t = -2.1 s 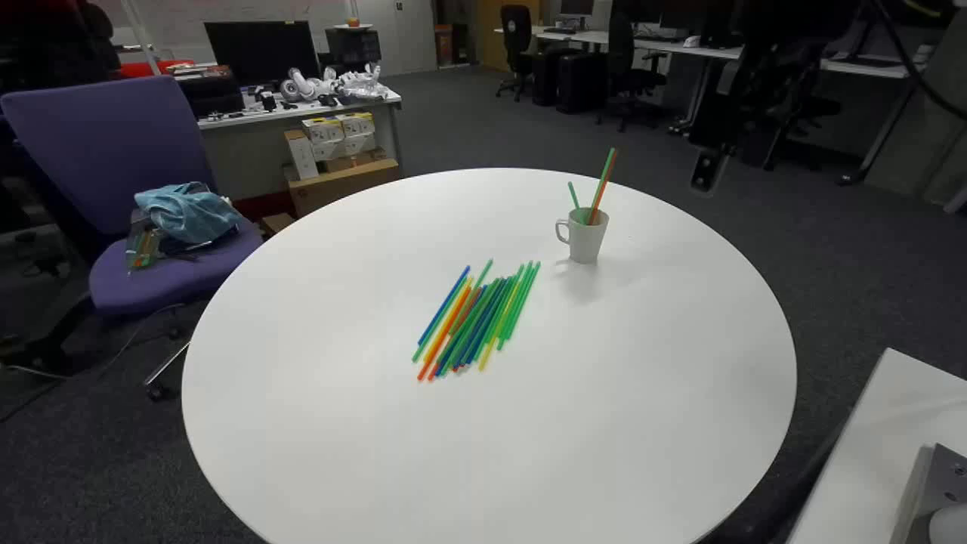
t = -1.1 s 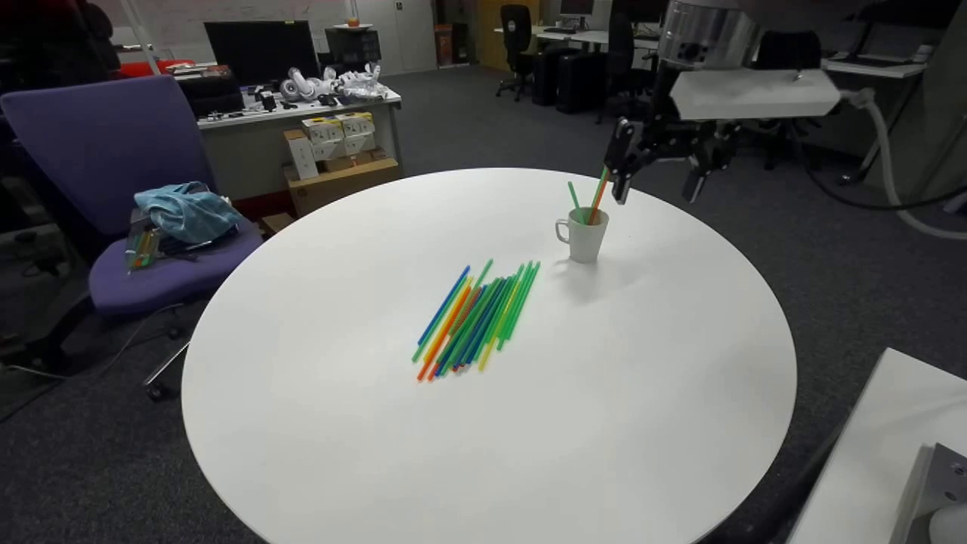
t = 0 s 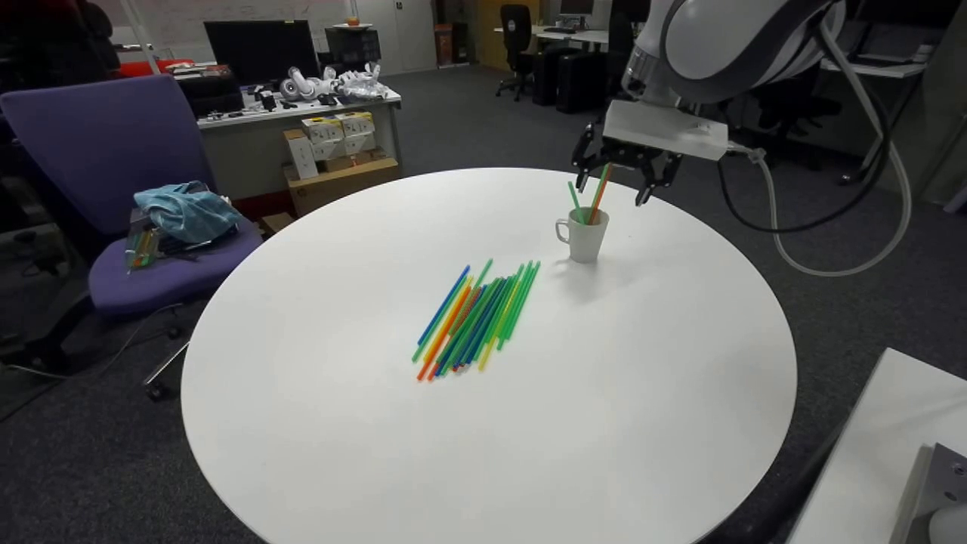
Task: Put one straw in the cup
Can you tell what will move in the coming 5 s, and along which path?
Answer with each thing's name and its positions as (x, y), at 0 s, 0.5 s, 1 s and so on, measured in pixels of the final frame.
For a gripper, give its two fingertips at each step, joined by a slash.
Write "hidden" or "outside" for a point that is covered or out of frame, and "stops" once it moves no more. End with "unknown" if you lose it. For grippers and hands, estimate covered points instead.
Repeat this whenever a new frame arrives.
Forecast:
gripper: (634, 202)/(581, 190) (615, 229)/(565, 218) (580, 259)/(536, 249) (553, 265)/(512, 256) (540, 269)/(499, 262) (548, 277)/(506, 271) (552, 275)/(511, 269) (549, 270)/(509, 262) (542, 283)/(504, 273) (532, 290)/(503, 281) (520, 288)/(514, 286)

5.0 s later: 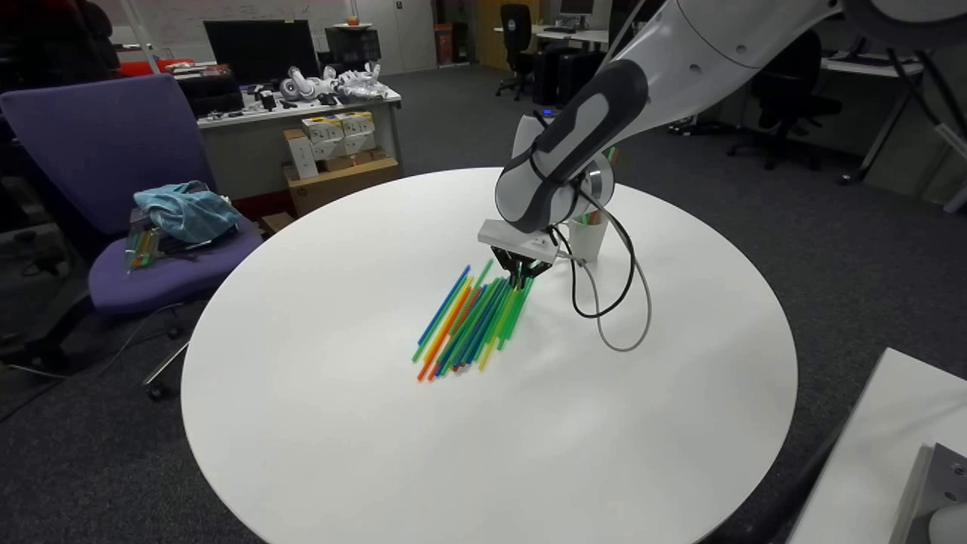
green straw: (524, 301) (524, 301) (524, 301) (524, 301) (523, 301) (558, 309) (593, 316) (614, 321) (626, 324) stops
gripper: (520, 288)/(514, 286) (517, 287)/(517, 287) (528, 289)/(507, 282) (539, 291)/(501, 279) (530, 292)/(512, 286) (520, 288)/(519, 288) (523, 289)/(517, 287) (534, 291)/(506, 282) (547, 280)/(507, 268) (610, 285)/(564, 277) (661, 286)/(611, 281)

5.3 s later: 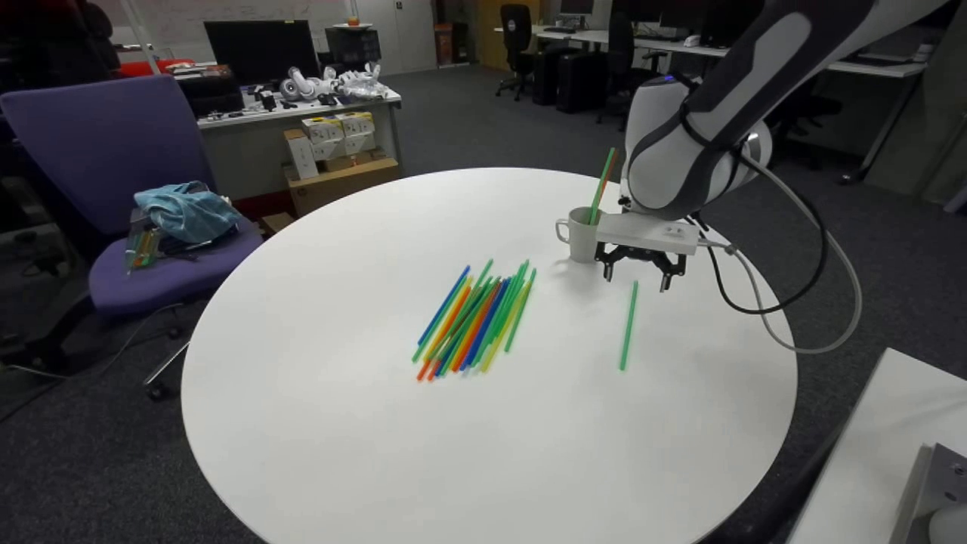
green straw: (629, 325) (629, 325) (629, 325) (629, 325) (629, 325) (629, 306) (631, 265) (633, 224) (622, 184) (613, 162) (614, 148)
gripper: (660, 288)/(610, 279) (658, 305)/(611, 292) (656, 317)/(610, 305) (656, 320)/(609, 310) (655, 324)/(611, 315) (637, 322)/(620, 318) (628, 313)/(628, 313) (635, 238)/(634, 238) (622, 171)/(621, 171) (615, 154)/(615, 153) (620, 143)/(620, 143)

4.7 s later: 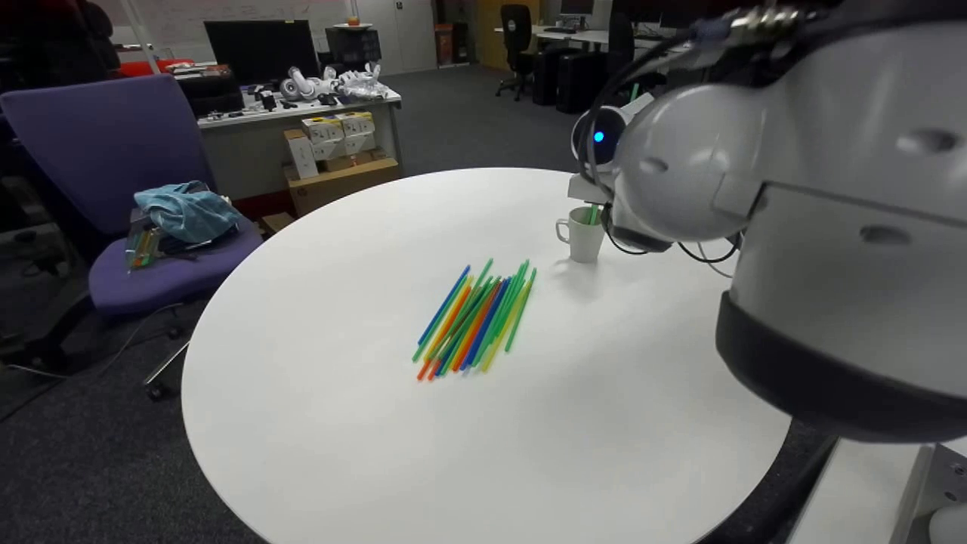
green straw: (612, 157) (616, 141) (612, 137) (607, 141) (604, 150) hidden hidden hidden hidden hidden (602, 218)
gripper: (618, 148)/(617, 148) (623, 127)/(622, 127) (616, 117)/(615, 117) (610, 132)/(609, 132) (606, 143)/(605, 143) (617, 148)/(593, 145) (620, 159)/(579, 152) (589, 168)/(548, 157) (562, 176)/(520, 163) (546, 193)/(503, 177) (549, 220)/(503, 207)

